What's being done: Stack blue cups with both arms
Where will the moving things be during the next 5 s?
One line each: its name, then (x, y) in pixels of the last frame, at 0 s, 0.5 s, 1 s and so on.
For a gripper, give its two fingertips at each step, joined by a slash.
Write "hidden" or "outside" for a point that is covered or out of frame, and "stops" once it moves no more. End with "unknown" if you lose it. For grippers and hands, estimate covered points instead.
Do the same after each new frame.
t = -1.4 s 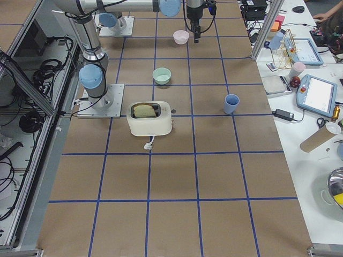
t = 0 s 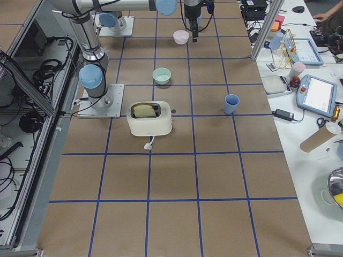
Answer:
blue cup: (231, 104) (231, 104) (231, 104) (231, 104) (231, 104) (231, 104) (231, 104) (231, 103) (223, 82) (213, 58) (191, 40)
blue cup: (196, 20) (196, 20) (196, 20) (196, 20) (195, 24) (192, 36) (186, 45) (177, 51) stops
right gripper: (195, 42)/(194, 39) (196, 42)/(195, 38) (202, 53)/(202, 49) (213, 72)/(212, 67) (223, 89)/(221, 85) (228, 105)/(227, 99) (231, 110)/(230, 105) (231, 108)/(230, 105) (225, 86)/(224, 84) (215, 62)/(215, 60) (191, 43)/(191, 41)
left gripper: outside outside outside outside (198, 23)/(197, 20) (195, 36)/(194, 34) (189, 44)/(189, 41) (183, 47)/(182, 44) outside outside outside

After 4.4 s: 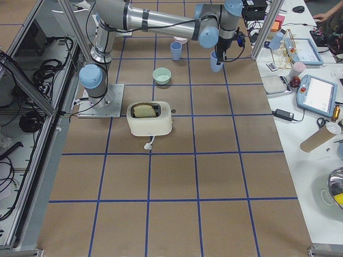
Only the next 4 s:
blue cup: (217, 61) (194, 43) (182, 36) (177, 38) (177, 41) (176, 43) stops
right gripper: (219, 65)/(218, 63) (195, 46)/(194, 44) (181, 38)/(181, 36) (176, 40)/(176, 38) (176, 42)/(176, 40) (182, 45)/(182, 42) (192, 47)/(191, 44) (199, 49)/(198, 44) (195, 44)/(194, 40)

